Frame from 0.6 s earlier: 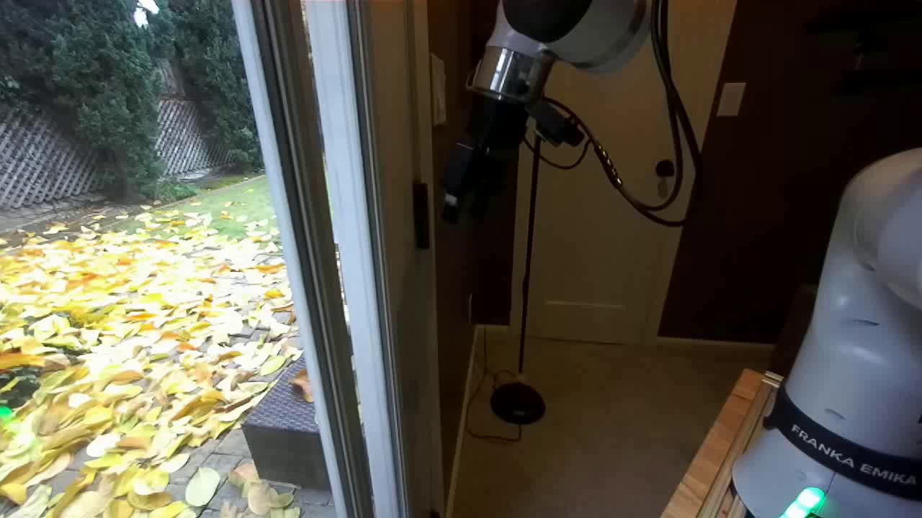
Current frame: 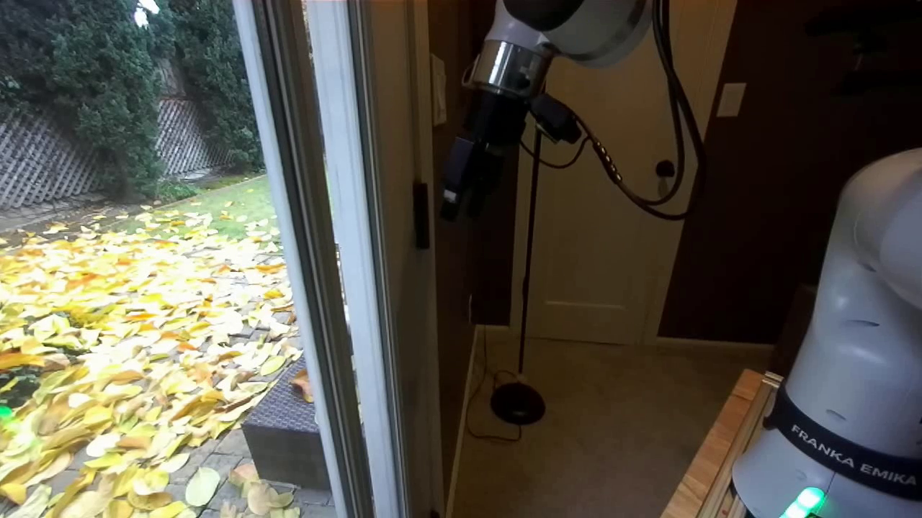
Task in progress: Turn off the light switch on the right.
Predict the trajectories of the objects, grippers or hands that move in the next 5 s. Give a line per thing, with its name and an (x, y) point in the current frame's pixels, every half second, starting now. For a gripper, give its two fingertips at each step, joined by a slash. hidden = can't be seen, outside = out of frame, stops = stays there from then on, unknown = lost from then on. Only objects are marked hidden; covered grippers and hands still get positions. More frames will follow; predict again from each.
black robot gripper: (447, 217)/(473, 213) (443, 121)/(468, 120) (440, 24)/(464, 27) (444, 13)/(465, 17) (471, 28)/(478, 35) (478, 42)/(483, 50) (470, 68)/(477, 70) (460, 88)/(470, 86) (448, 87)/(459, 86) stops

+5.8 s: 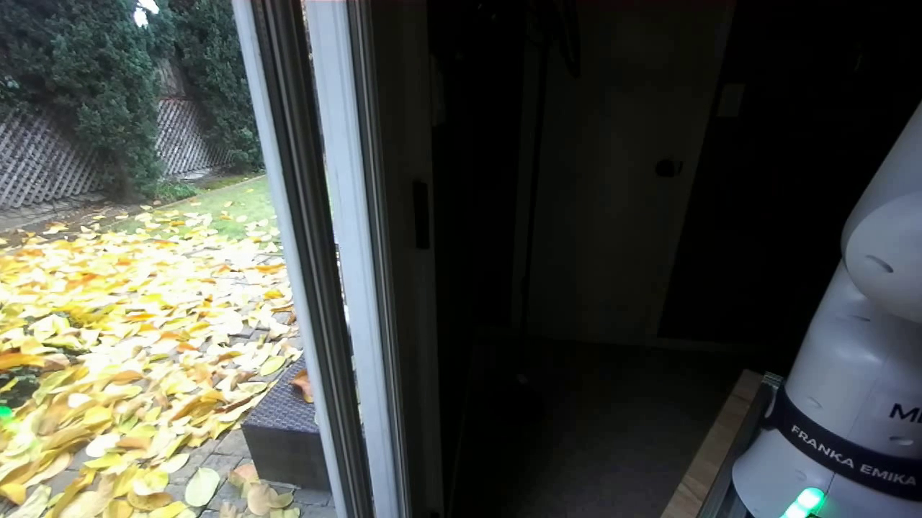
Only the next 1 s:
black robot gripper: (445, 81)/(457, 81) (507, 68)/(527, 69) (569, 55)/(598, 58)

